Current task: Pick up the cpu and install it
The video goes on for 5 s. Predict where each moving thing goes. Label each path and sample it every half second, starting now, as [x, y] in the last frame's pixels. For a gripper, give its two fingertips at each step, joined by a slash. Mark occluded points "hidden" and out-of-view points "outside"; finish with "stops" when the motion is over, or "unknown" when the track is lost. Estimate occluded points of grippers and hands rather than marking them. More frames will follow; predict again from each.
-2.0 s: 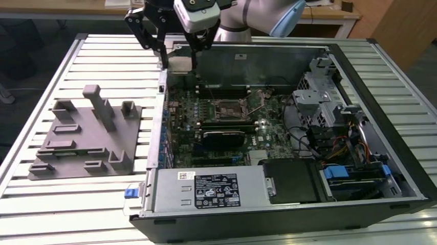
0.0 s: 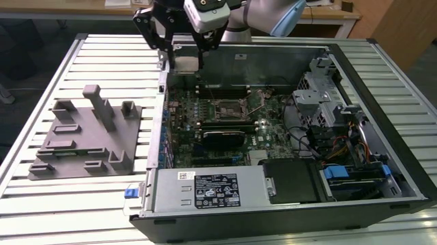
silver square CPU: [186, 65] [188, 65] [190, 65] [192, 65] [194, 65] [196, 65] [198, 65] [199, 65] [201, 65] [205, 65] [210, 64]
gripper: [200, 72]/[176, 72] [201, 72]/[178, 72] [203, 72]/[180, 72] [205, 72]/[181, 71] [207, 72]/[183, 71] [209, 72]/[185, 71] [211, 71]/[187, 71] [212, 71]/[189, 71] [214, 71]/[191, 71] [216, 71]/[193, 71] [219, 71]/[196, 71]

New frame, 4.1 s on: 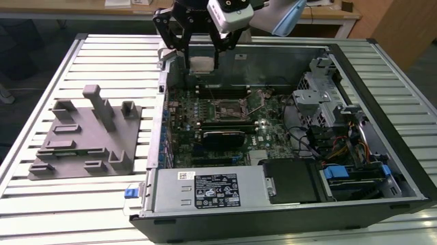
silver square CPU: [201, 65] [206, 65] [211, 64] [215, 63] [220, 63] [224, 62] [229, 60] [234, 59] stops
gripper: [214, 71]/[191, 71] [217, 71]/[194, 71] [220, 71]/[197, 71] [226, 70]/[203, 70] [231, 68]/[209, 68] [236, 67]/[213, 67] [241, 66]/[218, 66] [245, 65]/[223, 65] stops

